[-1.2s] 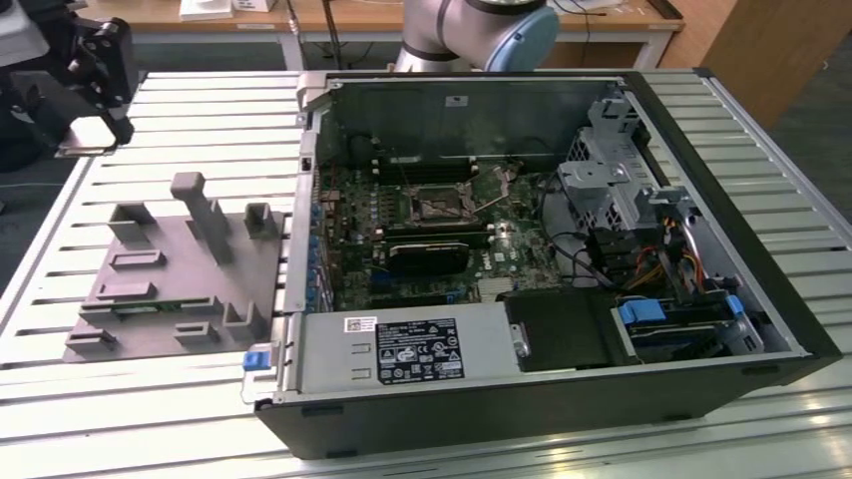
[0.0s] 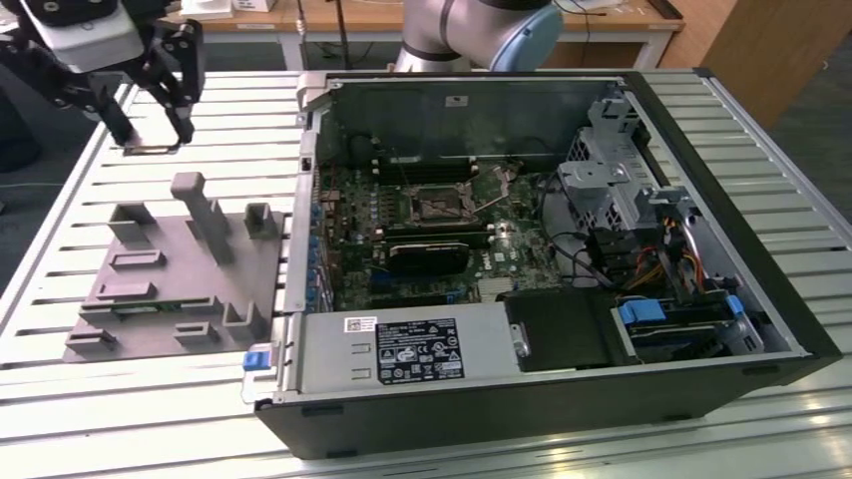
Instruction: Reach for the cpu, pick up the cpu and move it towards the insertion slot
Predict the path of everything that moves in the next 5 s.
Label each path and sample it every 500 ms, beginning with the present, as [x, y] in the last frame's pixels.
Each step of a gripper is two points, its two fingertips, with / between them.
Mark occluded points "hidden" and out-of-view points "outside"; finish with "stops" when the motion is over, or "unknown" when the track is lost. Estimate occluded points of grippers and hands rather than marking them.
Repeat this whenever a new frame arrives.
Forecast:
silver square CPU: [154, 134] [181, 134] [203, 134] [224, 134] [241, 134] [256, 134] [267, 134] [282, 132] [298, 130] [314, 127] [330, 124]
gripper: [195, 145]/[140, 146] [222, 145]/[169, 146] [250, 145]/[197, 146] [271, 146]/[219, 147] [289, 146]/[237, 147] [305, 147]/[254, 148] [313, 146]/[263, 147] [324, 144]/[275, 145] [338, 141]/[290, 142] [354, 138]/[307, 138] [372, 135]/[325, 136]

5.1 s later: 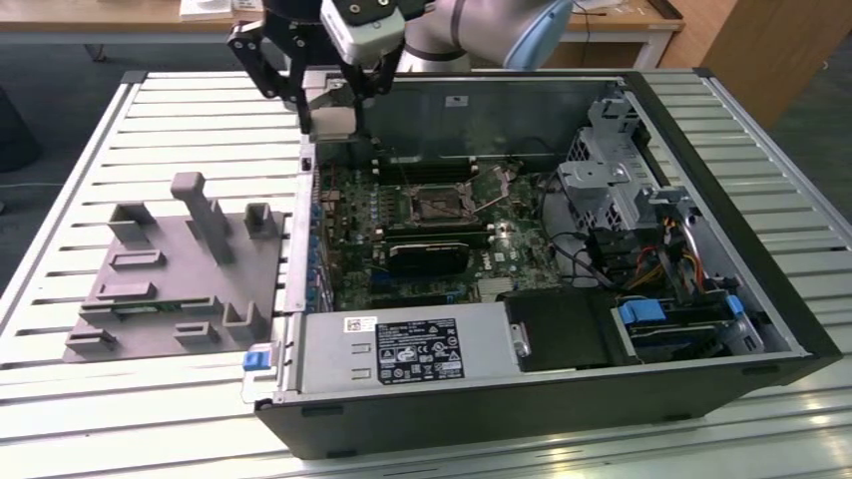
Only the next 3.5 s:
silver square CPU: [333, 124] [353, 122] [367, 121] [383, 119] [396, 117] [406, 116] [415, 115] [425, 114]
gripper: [376, 135]/[329, 136] [393, 133]/[347, 134] [409, 131]/[364, 132] [424, 129]/[380, 130] [439, 128]/[395, 129] [450, 127]/[407, 127] [458, 126]/[414, 127] [463, 125]/[420, 126]

